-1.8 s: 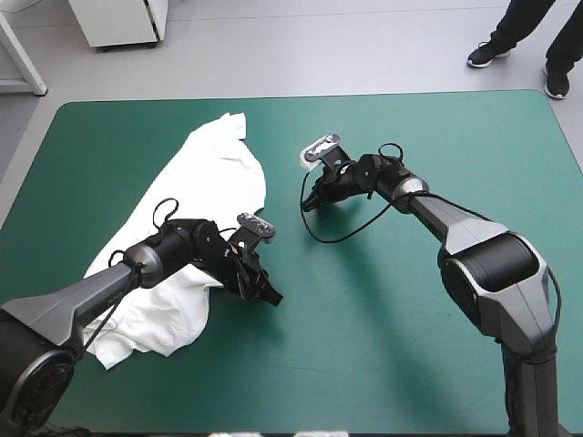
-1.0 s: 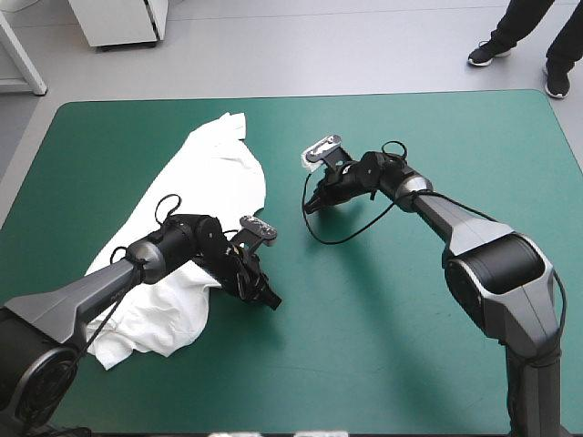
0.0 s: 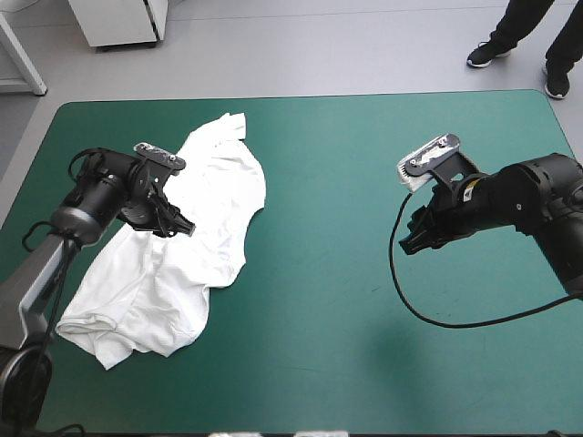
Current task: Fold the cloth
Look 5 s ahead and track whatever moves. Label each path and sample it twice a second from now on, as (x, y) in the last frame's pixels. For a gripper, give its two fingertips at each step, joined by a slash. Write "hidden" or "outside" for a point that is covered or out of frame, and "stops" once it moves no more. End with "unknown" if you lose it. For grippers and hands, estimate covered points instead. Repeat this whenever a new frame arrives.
white T-shirt: (173, 250) (173, 250) (174, 251) (219, 257) (265, 264) (292, 269) stops
left gripper: (169, 237)/(181, 220) (184, 221)/(195, 203) (184, 229)/(187, 224) (235, 243)/(238, 239) (285, 257)/(289, 254) (304, 281)/(311, 277) (274, 319)/(285, 313) (244, 357)/(259, 350) (242, 374)/(262, 368) (246, 374)/(262, 371) (251, 360)/(254, 359)
right gripper: (427, 241)/(413, 219) (427, 240)/(413, 218) (428, 239)/(414, 217) (434, 239)/(420, 216) (439, 240)/(426, 216) (442, 240)/(430, 216) (441, 239)/(429, 215) (440, 239)/(427, 214) (440, 238)/(426, 213) (433, 233)/(416, 208) (409, 228)/(395, 207)

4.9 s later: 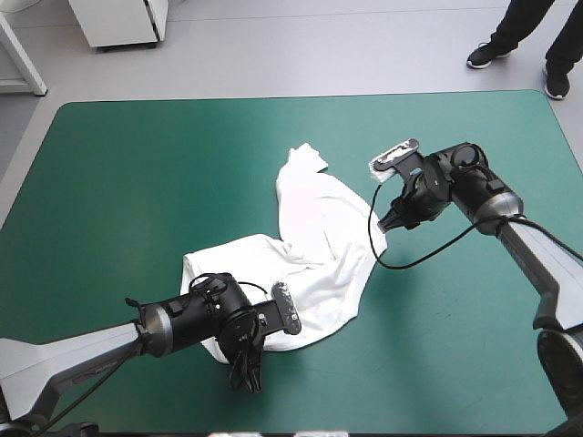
white T-shirt: (291, 269) (291, 269) (291, 269) (298, 252) (316, 236) (293, 174) (306, 166) (325, 176) (304, 195) (314, 192) (320, 210)
left gripper: (251, 361)/(254, 359) (251, 360)/(254, 358) (251, 360)/(254, 358) (246, 306)/(250, 303) (217, 192)/(220, 187) (108, 74)/(111, 68) (66, 38)/(69, 32) (62, 23)/(65, 16) (173, 18)/(175, 12) (200, 33)/(202, 28) (223, 74)/(225, 70)
right gripper: (411, 228)/(396, 206) (393, 228)/(384, 214) (376, 228)/(371, 222) (375, 210)/(372, 206) (412, 144)/(408, 139) (490, 56)/(486, 48) outside outside (441, 28)/(439, 21) (435, 46)/(432, 41) (431, 83)/(428, 79)

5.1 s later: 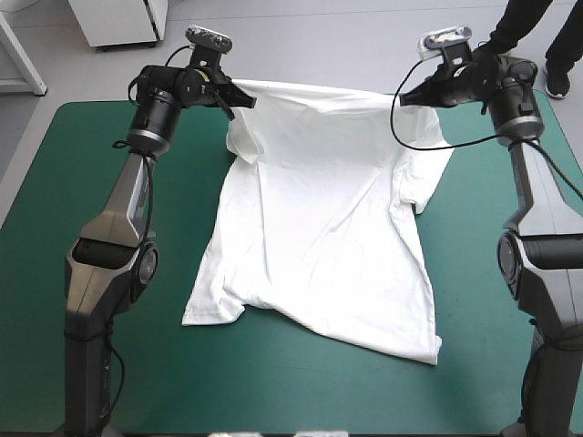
white T-shirt: (321, 217) (321, 226) (322, 233) stops
left gripper: (229, 86)/(230, 82) (222, 115)/(228, 102) (207, 140)/(218, 120) (197, 197)/(208, 175) (193, 263)/(202, 242) (189, 318)/(198, 297) (190, 315)/(196, 301) (192, 312)/(195, 305) stops
right gripper: (429, 94)/(426, 89) (439, 129)/(434, 115) (452, 164)/(445, 140) (455, 207)/(445, 180) (454, 252)/(441, 224) (454, 295)/(438, 266) (454, 323)/(437, 295) (454, 351)/(435, 323) (446, 359)/(428, 333) (433, 354)/(422, 338) (422, 355)/(417, 347)

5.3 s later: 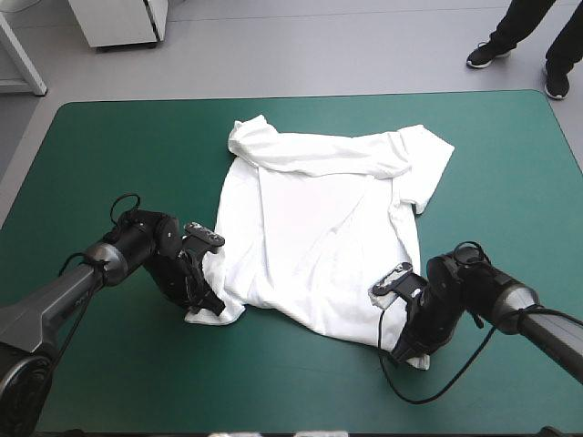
white T-shirt: (321, 234) (300, 202) (280, 170) (290, 125) (307, 77) (316, 48) (320, 96) (322, 132) (320, 156) (322, 193) (326, 235)
left gripper: (194, 310)/(197, 307) (109, 178)/(112, 173) (24, 46)/(27, 39) outside outside outside (177, 49)/(179, 45) (187, 109)/(190, 104) (181, 192)/(183, 188) (172, 279)/(175, 274) (164, 365)/(167, 361)
right gripper: (416, 356)/(413, 351) (475, 201)/(471, 196) (533, 47)/(530, 40) outside outside outside (447, 62)/(445, 57) (441, 129)/(439, 124) (446, 185)/(443, 180) (460, 263)/(457, 258) (475, 348)/(473, 344)

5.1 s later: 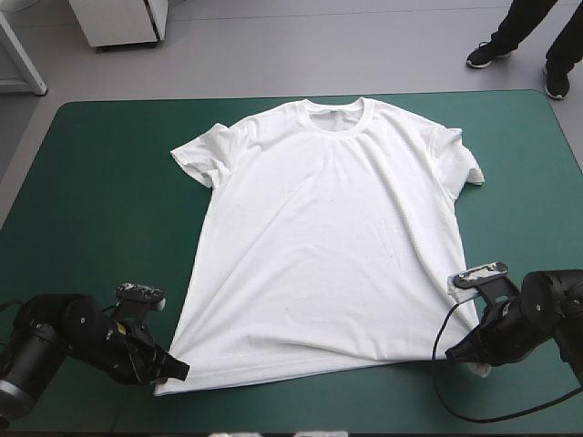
white T-shirt: (327, 242) (326, 252) (325, 258) (325, 259) (325, 259) (325, 259) (325, 259) (325, 259) (325, 254) (323, 234) (312, 183)
left gripper: (163, 381)/(166, 376) (153, 389)/(156, 382) (153, 326)/(160, 302) (180, 271)/(187, 248) (206, 231)/(212, 214) (205, 231)/(208, 222) (203, 231)/(206, 228) (203, 231)/(206, 228) (195, 218)/(198, 214) (169, 174)/(171, 170) (126, 97)/(128, 91)
right gripper: (478, 363)/(475, 359) (482, 390)/(479, 384) (490, 337)/(482, 309) (478, 276)/(470, 246) (464, 229)/(457, 203) (464, 232)/(457, 207) (463, 236)/(457, 214) (456, 244)/(452, 233) (453, 227)/(450, 223) (461, 169)/(458, 164) (487, 101)/(484, 96)

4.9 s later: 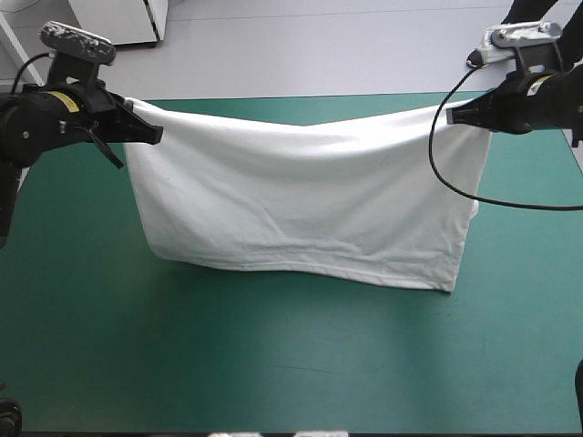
white T-shirt: (312, 195) (310, 133) (311, 97) (313, 144) (316, 189) (316, 208) (317, 227) (317, 240) stops
left gripper: (128, 108)/(130, 103) (117, 48)/(119, 42) (147, 17)/(149, 11) (155, 118)/(157, 113) (163, 215)/(166, 210) (160, 228)/(164, 214) (157, 240)/(163, 218) (154, 242)/(161, 212) (150, 221)/(159, 190) stops
right gripper: (485, 118)/(482, 113) (496, 32)/(493, 27) (467, 7)/(464, 3) (461, 116)/(458, 112) (455, 220)/(452, 215) (464, 230)/(460, 217) (473, 240)/(467, 218) (473, 234)/(467, 207) (454, 196)/(450, 175) (457, 200)/(454, 187) (460, 204)/(458, 198)

